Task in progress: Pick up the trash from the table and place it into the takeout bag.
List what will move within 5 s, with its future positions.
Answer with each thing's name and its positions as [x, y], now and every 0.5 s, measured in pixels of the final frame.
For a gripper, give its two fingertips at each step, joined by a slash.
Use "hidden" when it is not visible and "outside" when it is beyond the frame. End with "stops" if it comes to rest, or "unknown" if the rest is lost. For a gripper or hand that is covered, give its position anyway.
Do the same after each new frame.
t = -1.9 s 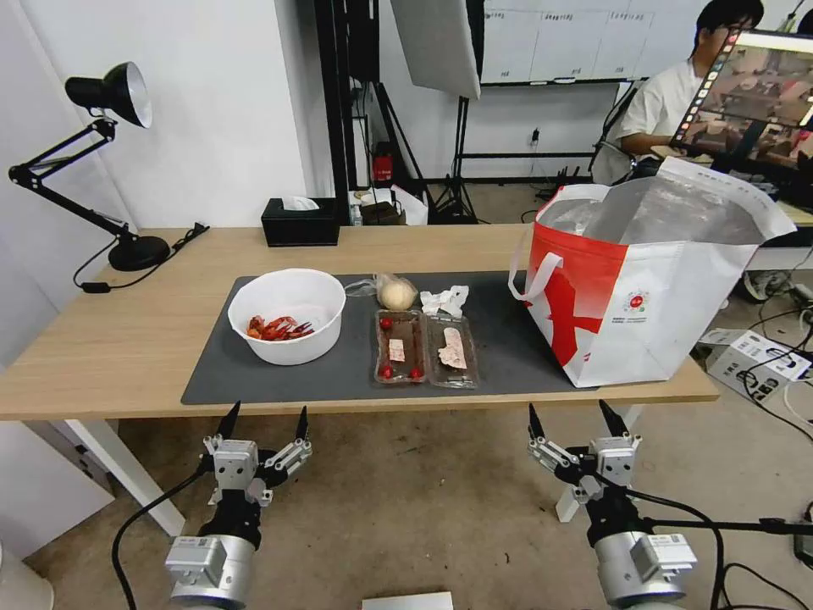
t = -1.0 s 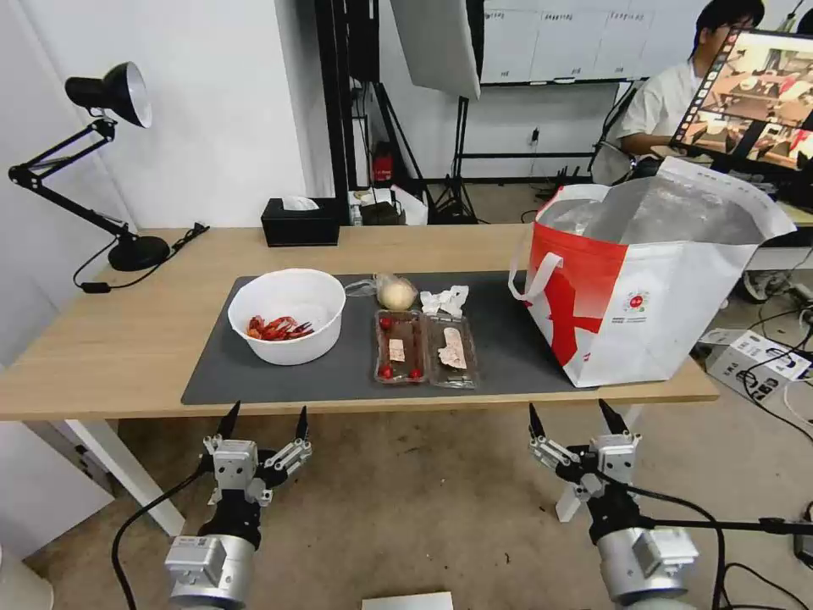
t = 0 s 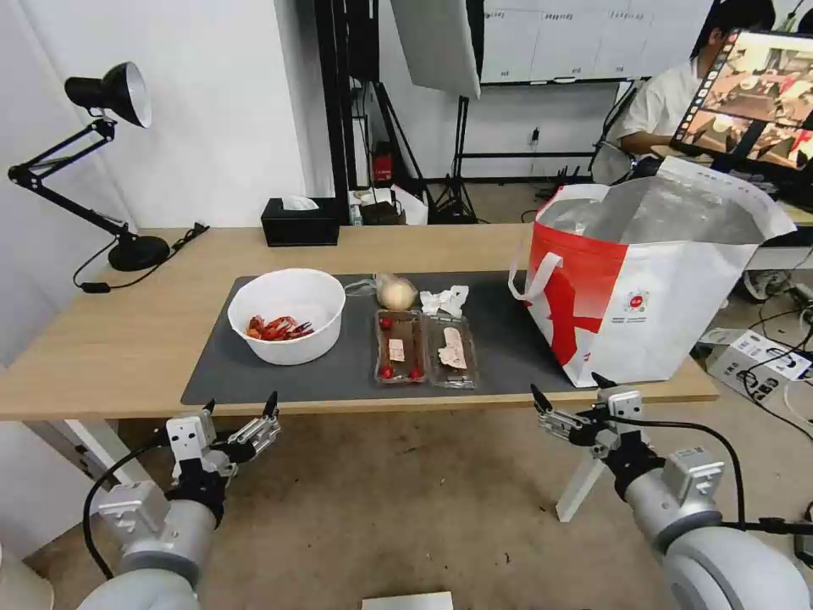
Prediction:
clear plastic clamshell food container: [427, 349] [427, 349] [427, 349] [427, 349] [427, 349] [427, 349] [427, 349] [427, 349] [426, 348] [420, 338] [412, 335]
robot's left gripper: [212, 405]/[276, 394] [212, 410]/[276, 398] [213, 409]/[277, 397] [212, 394]/[276, 385] [211, 401]/[274, 393] [209, 408]/[273, 399] [205, 409]/[270, 401] [203, 410]/[269, 402] [202, 410]/[268, 403] stops
robot's right gripper: [594, 378]/[533, 389] [583, 369]/[524, 375] [537, 367]/[504, 341] [472, 389]/[457, 347] [445, 400]/[431, 355] [443, 395]/[430, 350] [441, 395]/[429, 348] [441, 390]/[429, 344] [440, 386]/[429, 339] [451, 367]/[436, 323] [446, 336]/[426, 294]

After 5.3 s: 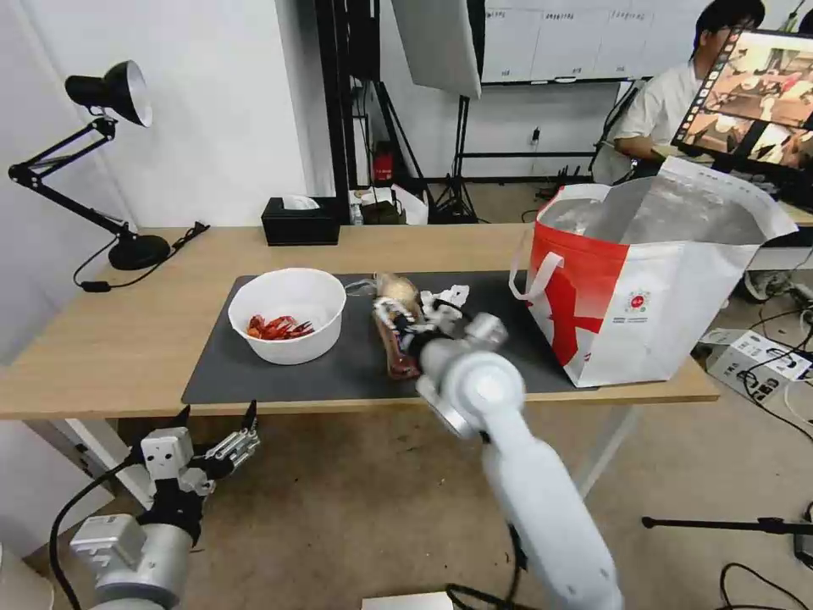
robot's left gripper: [187, 411]/[255, 403] [179, 413]/[249, 404] [185, 405]/[253, 398] [188, 405]/[256, 397] [195, 411]/[261, 403] [207, 409]/[272, 402] [224, 400]/[285, 395] [276, 393]/[322, 385] [301, 367]/[337, 358] [326, 361]/[358, 355] [364, 363]/[390, 349]
robot's right gripper: [402, 338]/[372, 300] [396, 309]/[363, 275] [422, 253]/[394, 266] [396, 290]/[392, 293] [396, 306]/[396, 306] [398, 314]/[398, 314] [391, 312]/[391, 312] [382, 308]/[382, 309] [388, 311]/[387, 311] stops

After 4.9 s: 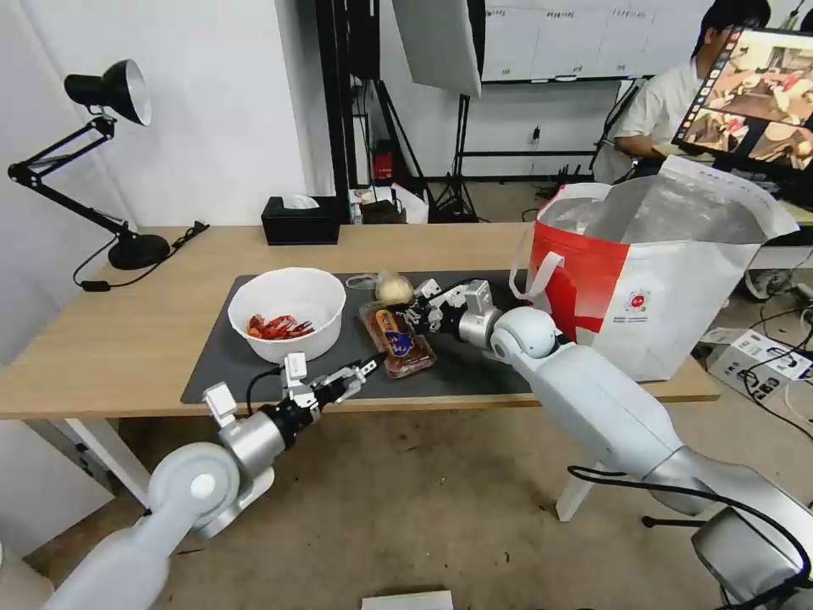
clear plastic clamshell food container: [398, 339] [398, 339] [398, 339] [398, 339] [398, 339] [398, 339] [400, 338] [402, 336] [404, 333] [396, 325] [397, 290]
robot's left gripper: [360, 364]/[387, 353] [368, 369]/[395, 349] [376, 371]/[405, 351] [381, 370]/[410, 350] [385, 365]/[415, 344] [387, 364]/[417, 343] [391, 361]/[411, 347] [399, 356]/[402, 354] [399, 356]/[399, 356] [389, 352]/[390, 351] [379, 329]/[379, 329]
robot's right gripper: [390, 308]/[389, 308] [390, 308]/[390, 308] [389, 310]/[389, 310] [389, 311]/[389, 311] [392, 310]/[392, 310] [393, 310]/[393, 310] [393, 311]/[393, 311] [393, 311]/[393, 311] [398, 304]/[398, 304] [432, 262]/[432, 262] [499, 306]/[479, 313]

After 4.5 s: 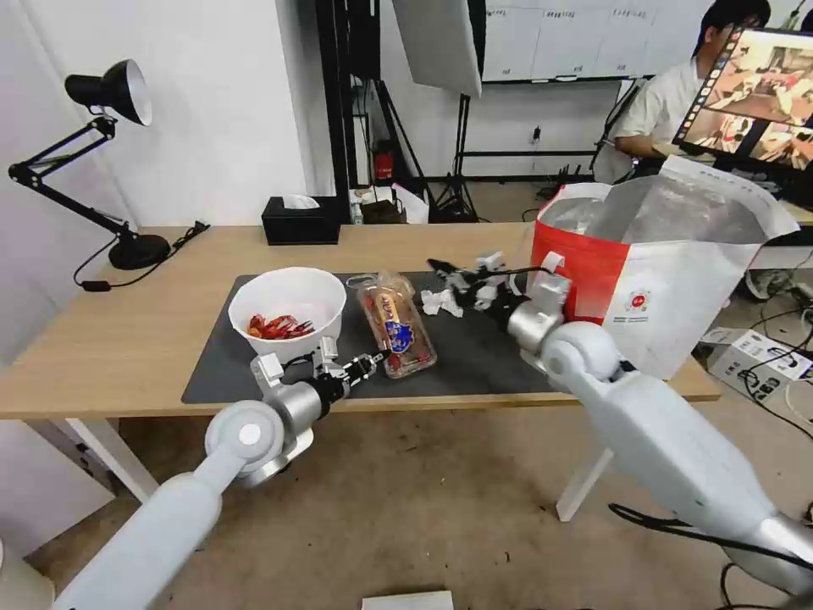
clear plastic clamshell food container: [396, 325] [397, 290] [398, 255] [466, 184] [554, 156] [614, 152] [633, 187] hidden hidden hidden hidden
robot's left gripper: [389, 352]/[390, 351] [379, 329]/[379, 329] [388, 288]/[388, 288] [455, 217]/[456, 217] [538, 183]/[538, 183] [602, 191]/[602, 191] [603, 212]/[613, 213] [561, 193]/[605, 193] [468, 235]/[518, 241] [336, 279]/[383, 290] [294, 317]/[345, 333]
robot's right gripper: [432, 262]/[432, 262] [499, 306]/[479, 313] [574, 369]/[523, 386] [584, 412]/[528, 431] [577, 422]/[522, 440] [575, 426]/[521, 444] [572, 430]/[518, 447] [566, 427]/[513, 445] [564, 417]/[510, 435] [547, 401]/[494, 419] [561, 401]/[505, 416]

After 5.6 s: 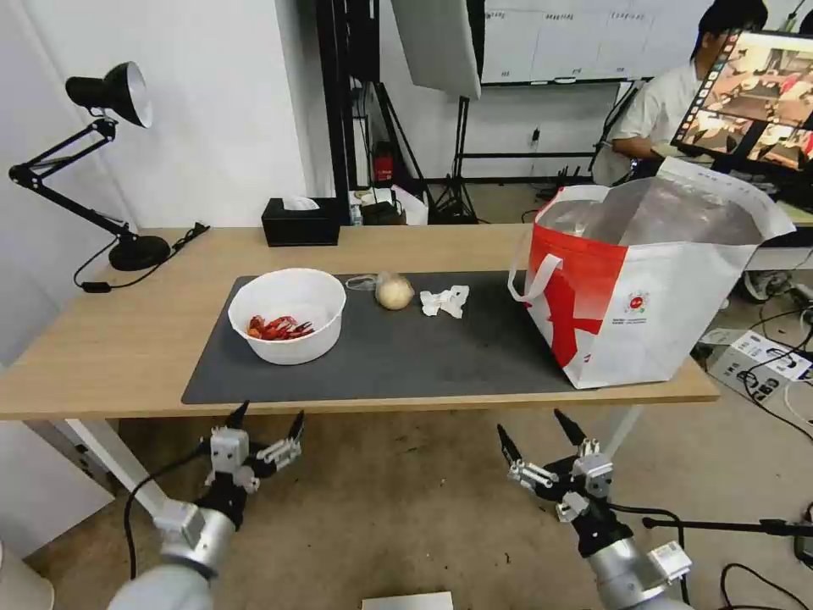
robot's left gripper: [246, 403]/[303, 412] [244, 427]/[301, 434] [243, 419]/[299, 427] [244, 420]/[300, 427] [243, 420]/[299, 427] [242, 418]/[298, 425] [232, 423]/[288, 428] [223, 426]/[279, 431] [222, 428]/[279, 432] [226, 426]/[281, 431] [230, 423]/[284, 428]
robot's right gripper: [556, 412]/[501, 427] [542, 429]/[490, 449] [541, 432]/[489, 452] [540, 432]/[488, 452] [530, 425]/[480, 446] [493, 368]/[442, 396] [487, 310]/[438, 330] [478, 286]/[430, 292] [478, 282]/[430, 284] [473, 288]/[428, 290] [469, 295]/[426, 298]

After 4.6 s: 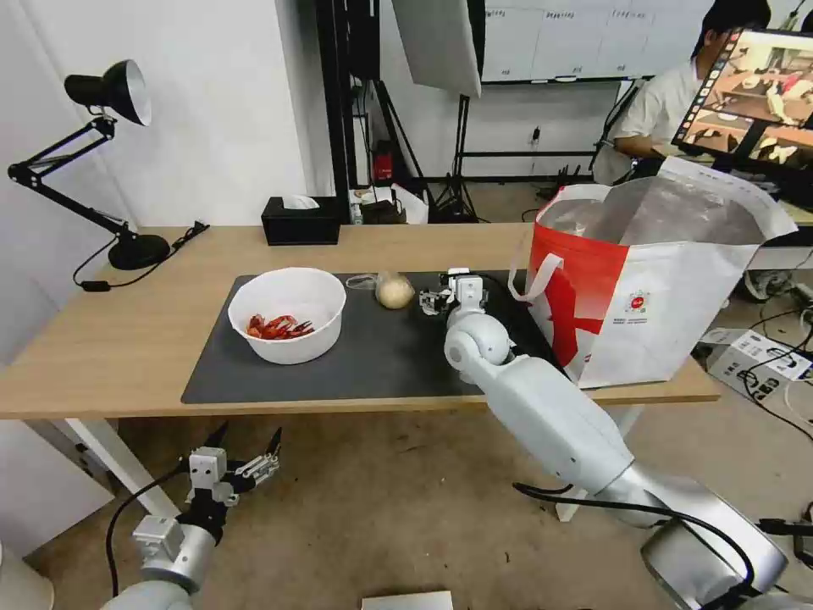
crumpled white tissue: [445, 301] [445, 301] [445, 301] [442, 298] [434, 294] [433, 286] [458, 255] [505, 198] [613, 161] hidden hidden
robot's right gripper: [472, 289]/[428, 292] [468, 295]/[425, 299] [465, 294]/[422, 297] [452, 300]/[427, 302] [434, 304]/[432, 304] [429, 274]/[429, 274] [455, 259]/[455, 259] [504, 178]/[503, 178] [627, 150]/[626, 150] [644, 179]/[629, 178] [670, 181]/[615, 178]

